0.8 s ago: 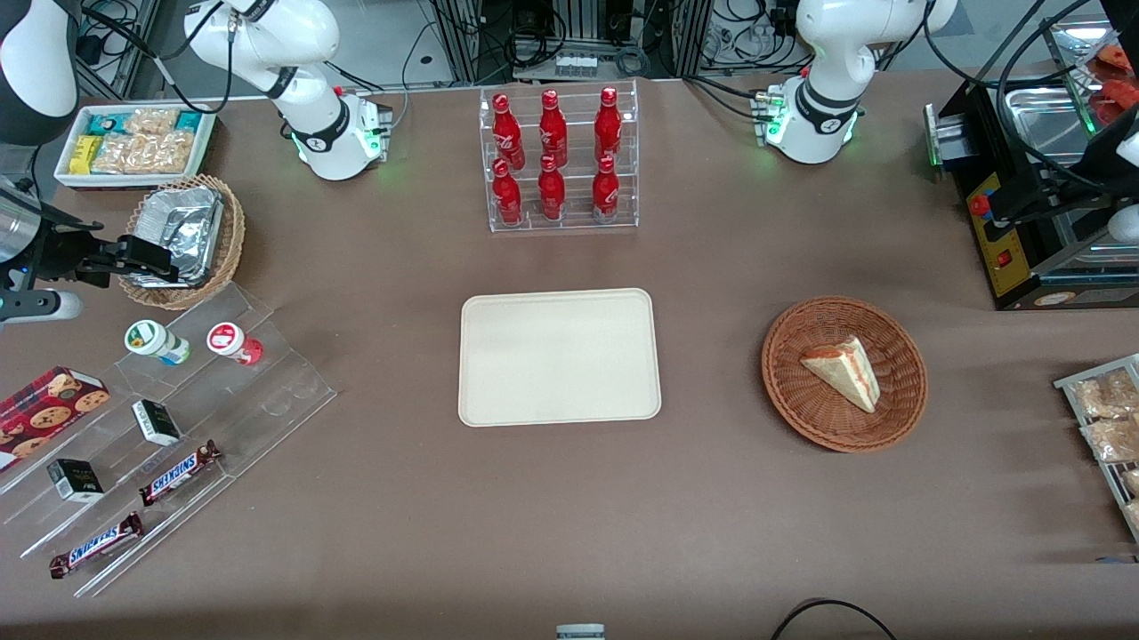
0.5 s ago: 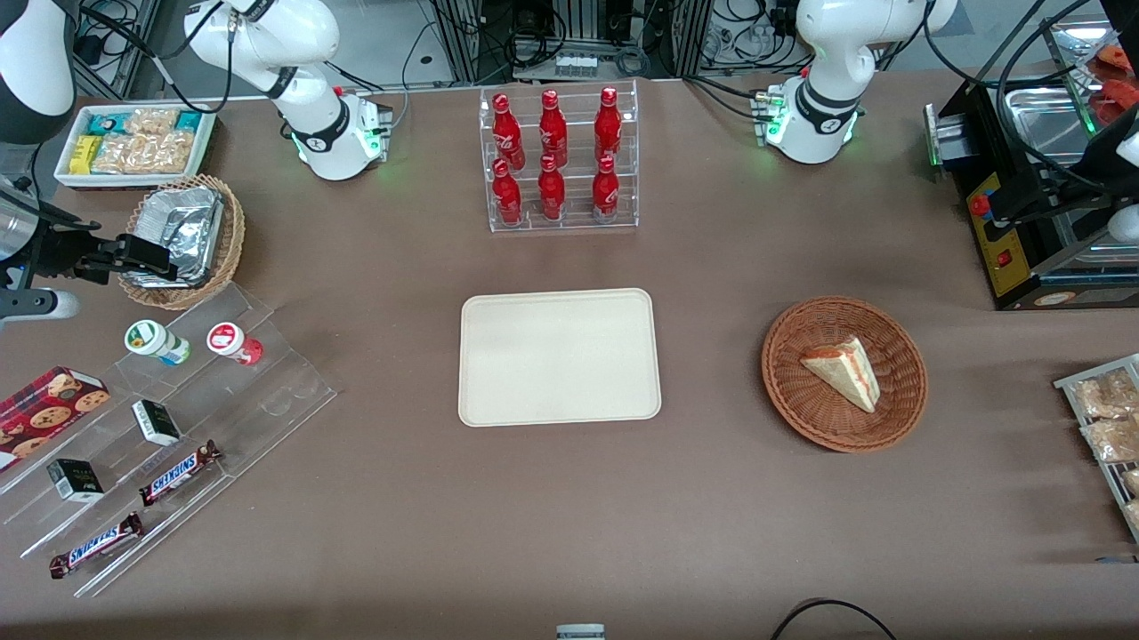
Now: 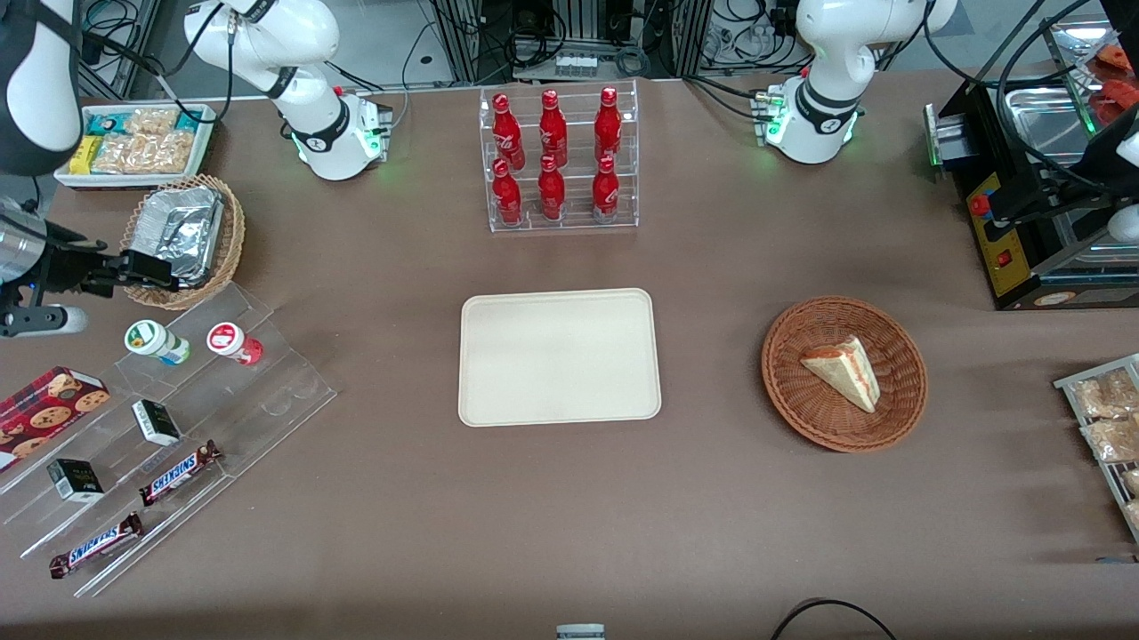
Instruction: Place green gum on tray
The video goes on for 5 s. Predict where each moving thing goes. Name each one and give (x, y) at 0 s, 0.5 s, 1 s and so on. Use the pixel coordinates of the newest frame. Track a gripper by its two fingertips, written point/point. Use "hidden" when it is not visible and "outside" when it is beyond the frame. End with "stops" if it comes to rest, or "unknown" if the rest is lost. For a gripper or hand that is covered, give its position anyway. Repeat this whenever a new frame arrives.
green gum canister: (157, 341) (157, 341) (157, 341) (157, 341) (157, 341) (157, 341) (193, 332) (236, 321) (326, 325) (421, 331) (517, 337)
gripper: (115, 292)/(176, 287) (107, 336)/(163, 310) (106, 348)/(157, 316) (119, 350)/(169, 320) (122, 351)/(171, 322) (135, 350)/(166, 331) (117, 339)/(149, 317) (197, 326)/(229, 305) (347, 296)/(382, 283) (453, 306)/(486, 301) (516, 326)/(547, 327)

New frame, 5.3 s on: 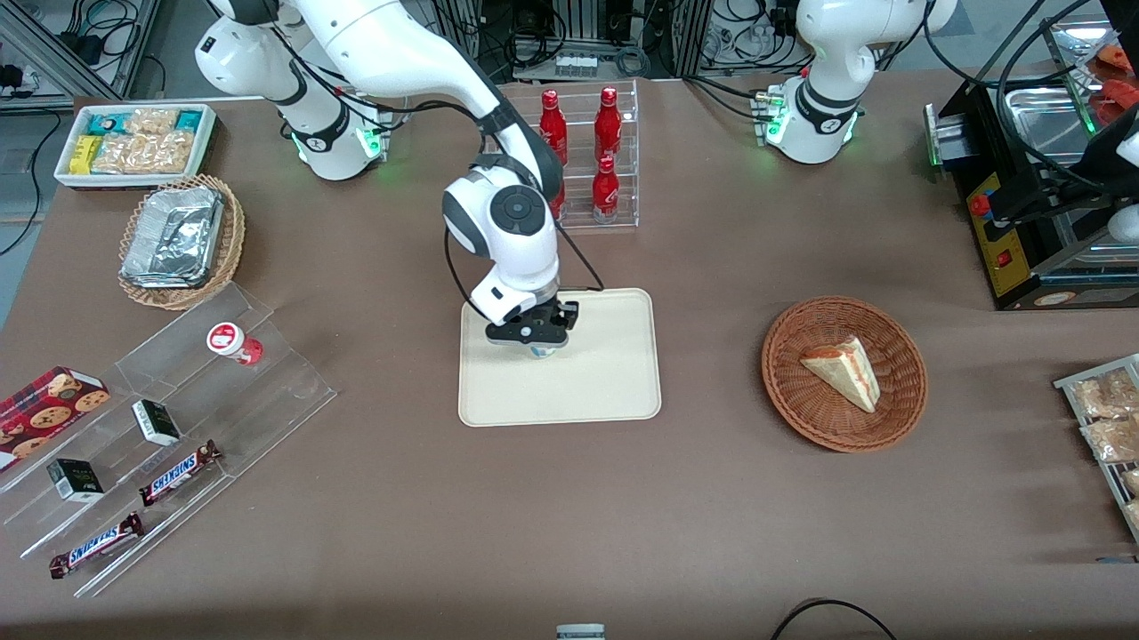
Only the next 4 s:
gripper: (527, 332)/(557, 334) (541, 329)/(570, 330) (539, 330)/(579, 331) (513, 326)/(563, 325) (392, 294)/(449, 293) (251, 277)/(310, 272) (158, 277)/(217, 278) (140, 276)/(202, 279) (114, 287)/(177, 286)

